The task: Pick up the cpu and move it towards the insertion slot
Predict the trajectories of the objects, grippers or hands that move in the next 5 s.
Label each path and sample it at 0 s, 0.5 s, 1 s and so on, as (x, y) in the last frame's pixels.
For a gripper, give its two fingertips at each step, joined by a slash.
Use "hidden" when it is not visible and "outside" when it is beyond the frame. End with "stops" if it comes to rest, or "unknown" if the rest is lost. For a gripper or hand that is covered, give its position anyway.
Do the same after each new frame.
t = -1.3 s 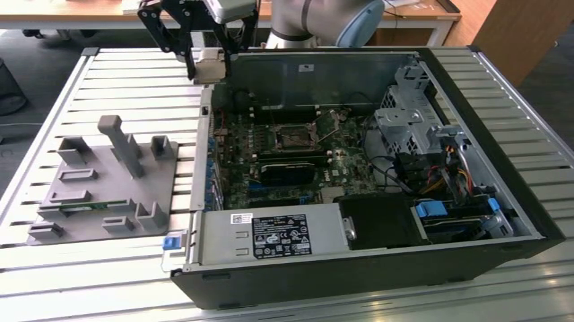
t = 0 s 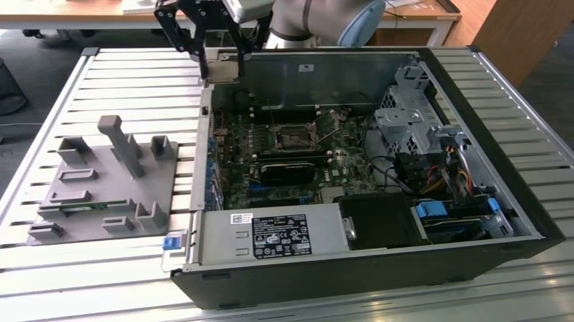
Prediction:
square silver CPU: (223, 72) (228, 71) (233, 71) (238, 70) (243, 68) (247, 67) (251, 66) (254, 63) (257, 62) (261, 59) (265, 57)
black robot gripper: (205, 77)/(241, 75) (210, 76)/(246, 74) (216, 76)/(252, 74) (221, 75)/(257, 74) (226, 74)/(262, 73) (230, 73)/(265, 72) (234, 71)/(269, 70) (237, 69)/(272, 68) (240, 67)/(275, 66) (244, 65)/(279, 64) (248, 62)/(283, 61)

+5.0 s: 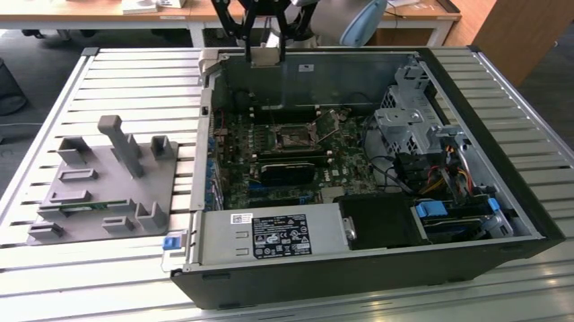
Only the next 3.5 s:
square silver CPU: (265, 57) (270, 54) (276, 51) (286, 51) (296, 50) (304, 50) (310, 50) (315, 50)
black robot gripper: (248, 62)/(283, 61) (253, 58)/(287, 57) (261, 56)/(293, 55) (270, 55)/(303, 55) (280, 55)/(313, 54) (288, 55)/(321, 54) (293, 55)/(326, 54) (299, 55)/(331, 54)

